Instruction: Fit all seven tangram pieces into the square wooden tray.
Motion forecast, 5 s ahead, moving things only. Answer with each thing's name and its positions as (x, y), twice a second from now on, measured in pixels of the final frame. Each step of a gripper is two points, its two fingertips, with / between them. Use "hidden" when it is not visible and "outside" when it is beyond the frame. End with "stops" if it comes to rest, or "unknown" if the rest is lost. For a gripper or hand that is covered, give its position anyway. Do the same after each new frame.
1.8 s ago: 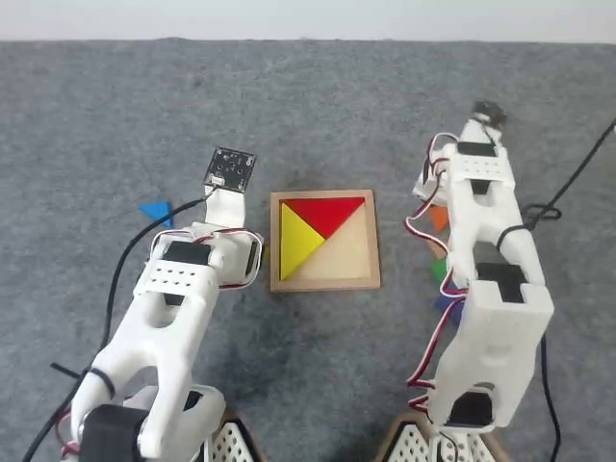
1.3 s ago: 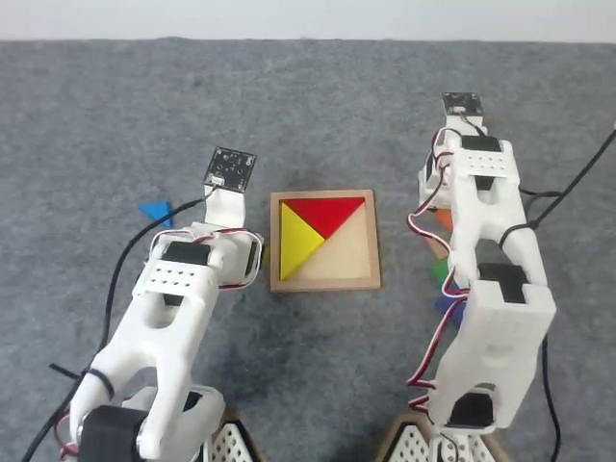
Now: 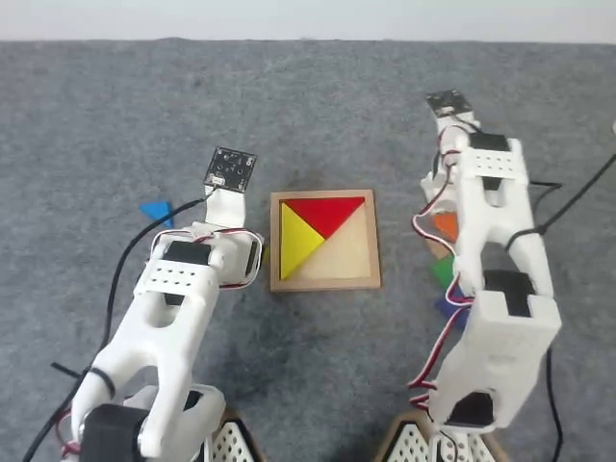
orange parallelogram: (444, 216) (444, 216) hidden hidden hidden hidden hidden hidden (484, 195) (499, 190) (502, 188)
right gripper: (446, 202)/(459, 197) (458, 207)/(472, 203) (435, 211)/(449, 207) (412, 216)/(425, 211) (431, 211)/(445, 207) (449, 205)/(463, 201) (459, 212)/(473, 206) (464, 212)/(477, 207) (480, 203)/(493, 199) (502, 192)/(515, 189) (499, 188)/(512, 185)

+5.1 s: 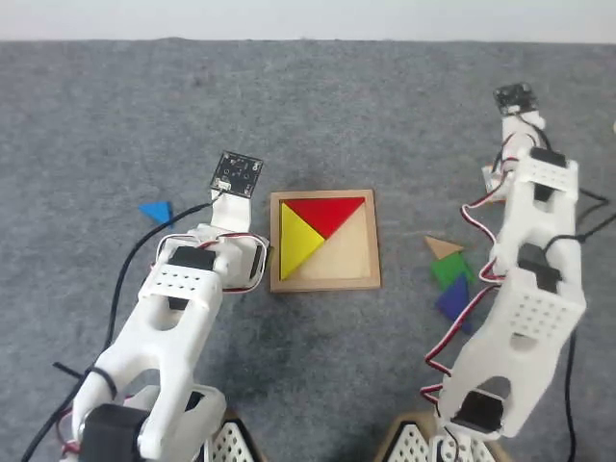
orange parallelogram: (501, 188) hidden hidden hidden (475, 181) (461, 185) (446, 188) (404, 208) (357, 233) stops
right gripper: (497, 188)/(510, 185) (471, 197)/(484, 193) (470, 188)/(484, 184) (469, 178)/(483, 176) (469, 168)/(483, 168) (455, 171)/(470, 170) (441, 174)/(456, 172) (400, 196)/(415, 193) (353, 224)/(367, 220) (354, 223)/(369, 220) (362, 215)/(376, 213)

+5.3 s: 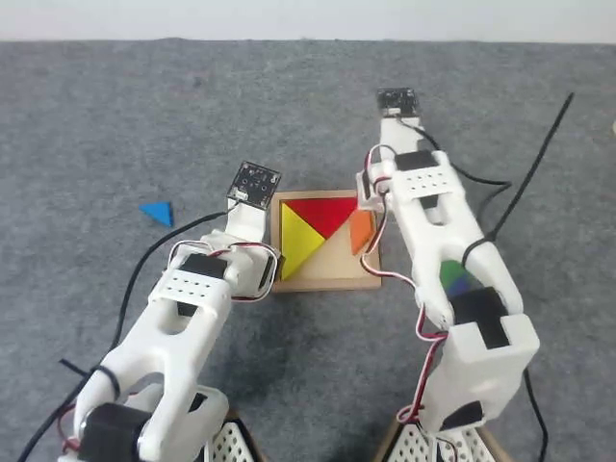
orange parallelogram: (361, 227) (353, 234) (348, 238) (353, 231) (356, 226) stops
right gripper: (372, 203)/(386, 202) (365, 216)/(379, 215) (371, 200)/(385, 199) (360, 215)/(374, 213) (360, 220)/(374, 218) (375, 209)/(390, 208) (462, 254)/(476, 253) (443, 276)/(457, 272) (443, 257)/(457, 251) (443, 254)/(455, 247) (443, 250)/(454, 241)

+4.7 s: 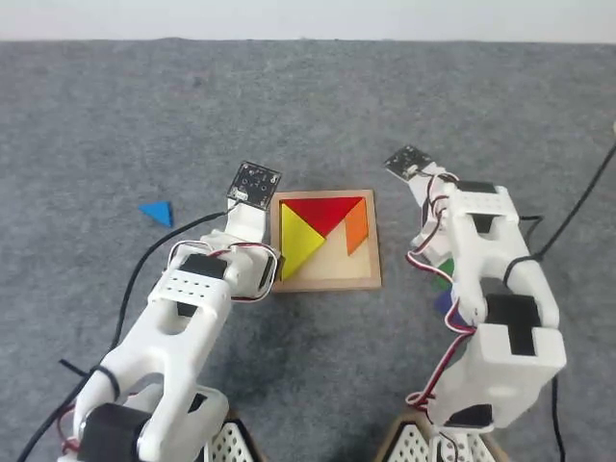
right gripper: (443, 253)/(454, 244) (442, 250)/(454, 241) (441, 252)/(453, 241) (440, 253)/(452, 241) (440, 247)/(453, 236) (441, 241)/(453, 230) (437, 250)/(449, 237) (439, 246)/(451, 234) (438, 241)/(450, 231) (447, 251)/(459, 239) (446, 261)/(458, 248)

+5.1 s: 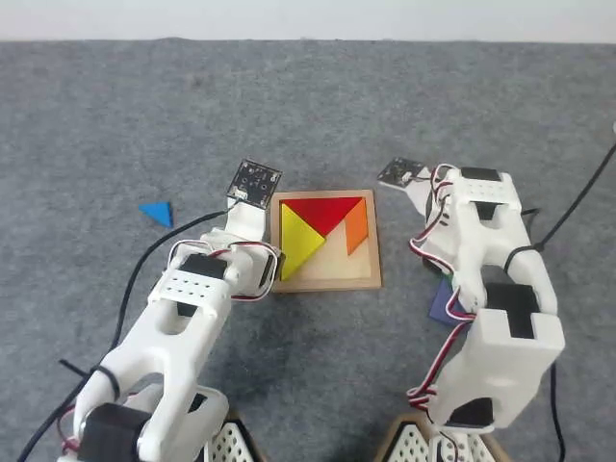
right gripper: (446, 262)/(457, 249) (448, 248)/(459, 237) (428, 244)/(439, 233) (415, 240)/(427, 231) (431, 244)/(442, 233) (447, 247)/(458, 236) (402, 243)/(414, 234) (357, 238)/(370, 232) (320, 234)/(334, 230) stops

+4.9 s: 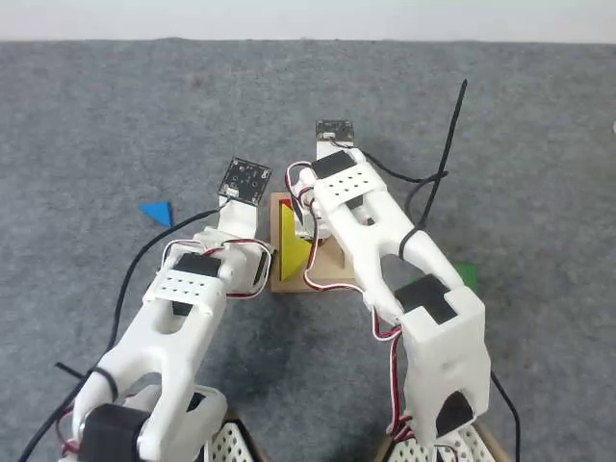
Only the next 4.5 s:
right gripper: (318, 234)/(332, 234) (329, 228)/(344, 227) (377, 197)/(391, 197) (371, 203)/(385, 201) (346, 225)/(360, 221) (350, 226)/(364, 222) (365, 209)/(379, 207) (419, 199)/(433, 197) (496, 196)/(511, 195) (495, 244)/(510, 242)

